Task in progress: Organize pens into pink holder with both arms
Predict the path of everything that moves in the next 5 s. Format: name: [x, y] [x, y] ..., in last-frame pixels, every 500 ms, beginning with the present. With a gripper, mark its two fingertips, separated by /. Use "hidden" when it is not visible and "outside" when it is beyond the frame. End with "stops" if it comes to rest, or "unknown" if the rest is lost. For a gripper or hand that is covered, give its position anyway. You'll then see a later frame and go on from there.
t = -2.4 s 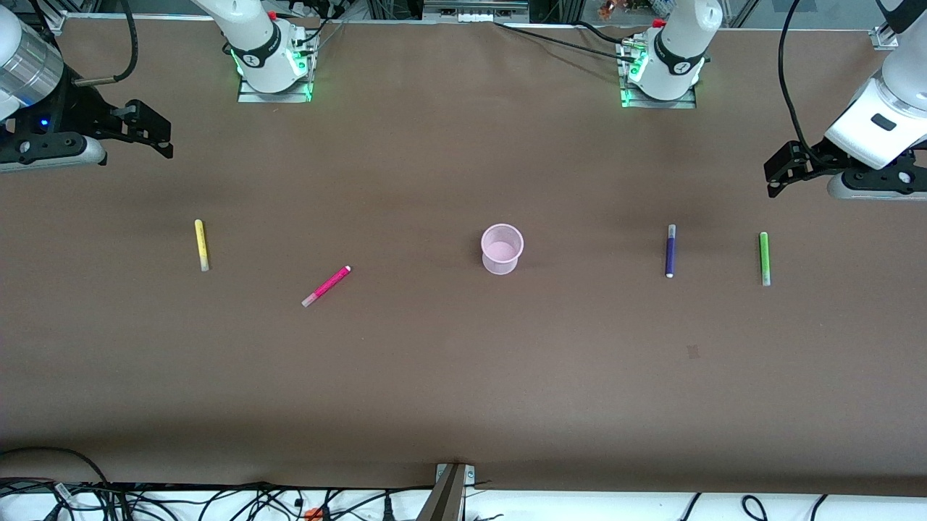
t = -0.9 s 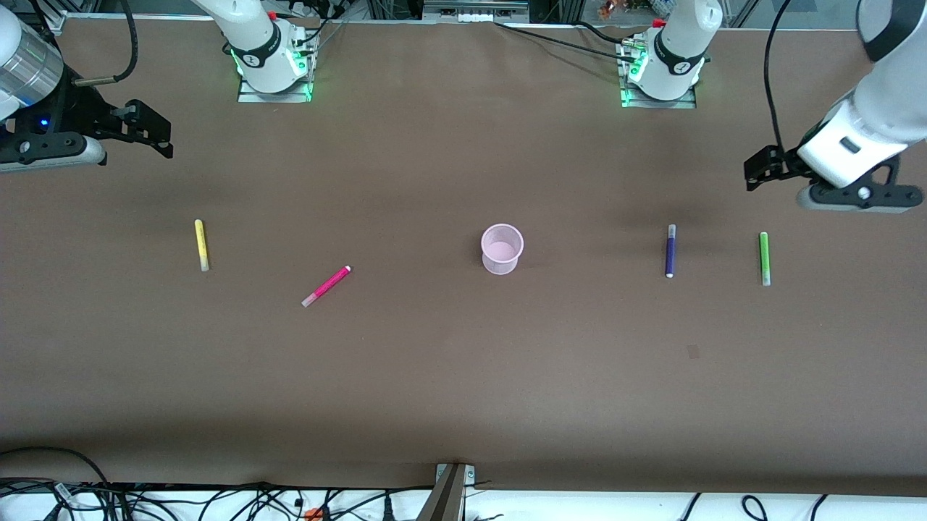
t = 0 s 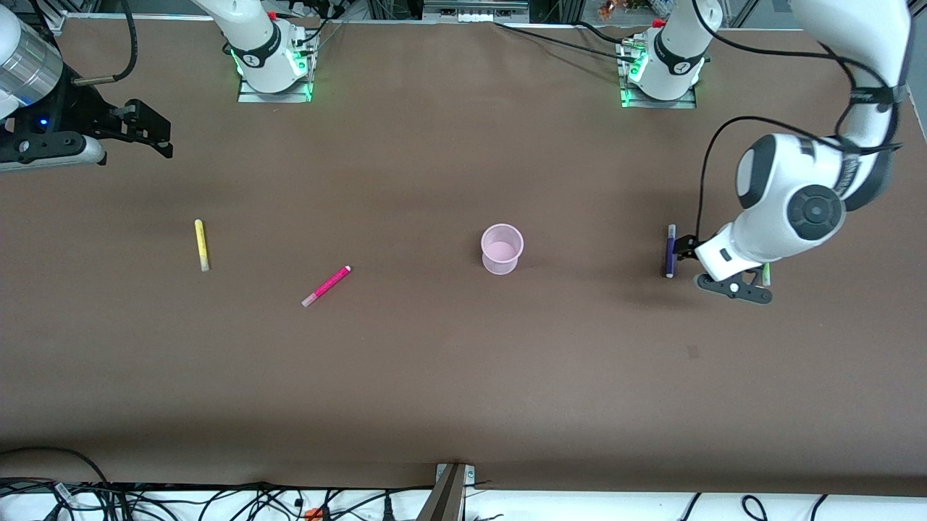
purple pen: [671, 250] [671, 250] [671, 250] [671, 250] [674, 248] [685, 230] [623, 229] [577, 230] [539, 231] [501, 233] [493, 237]
robot's left gripper: [681, 255]/[723, 266] [660, 260]/[698, 271] [654, 264]/[687, 274] [659, 267]/[674, 271] [665, 267]/[672, 269] [681, 250]/[689, 252] [616, 245]/[622, 249] [540, 254]/[543, 261] [490, 252]/[493, 260] [477, 235]/[478, 244] [472, 230]/[472, 243]
robot's right gripper: [106, 160]/[167, 153] [107, 159]/[167, 153] [107, 158]/[168, 151] [107, 157]/[168, 151] [113, 165]/[173, 158] [131, 188]/[187, 182] [162, 218]/[213, 212] [231, 237]/[270, 247] [301, 261]/[333, 280] [316, 263]/[343, 284] [329, 263]/[346, 277]

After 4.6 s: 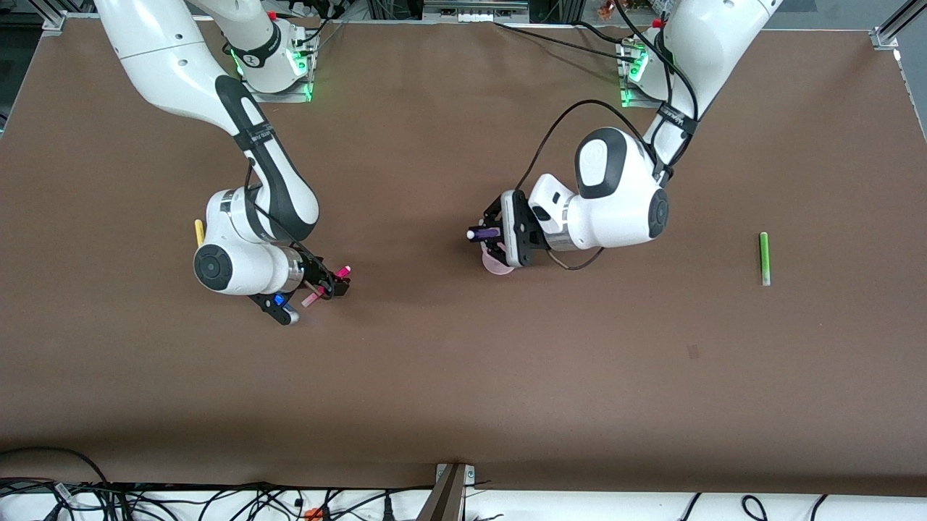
pink pen: [326, 287] [325, 286] [325, 285] [332, 277] [366, 252] [423, 234] [478, 229] [531, 224] [521, 235] [511, 246] [507, 251]
robot's left gripper: [472, 230]/[473, 239] [472, 226]/[472, 248] [493, 199]/[494, 245] [571, 196]/[582, 240] [653, 200]/[685, 235] [729, 202]/[776, 227] [754, 208]/[806, 227] [776, 213]/[835, 221] [788, 214]/[845, 215] [786, 208]/[843, 207] [789, 208]/[846, 206]
robot's right gripper: [320, 262]/[345, 282] [334, 265]/[345, 274] [332, 268]/[340, 275] [338, 263]/[343, 267] [371, 234]/[376, 240] [450, 224]/[453, 232] [539, 214]/[541, 221] [549, 219]/[550, 226] [546, 224]/[547, 231] [538, 231]/[540, 240] [535, 234]/[537, 251]

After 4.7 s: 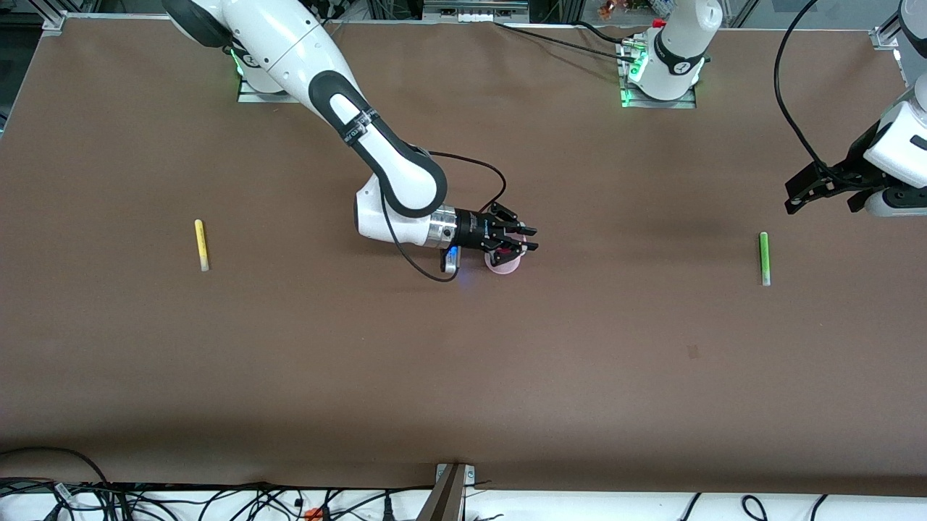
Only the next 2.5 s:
robot's right gripper: [535, 232]/[537, 245] [532, 231]/[537, 257] [462, 230]/[484, 257] [355, 211]/[393, 226] [245, 182]/[294, 185] [123, 174]/[179, 162]

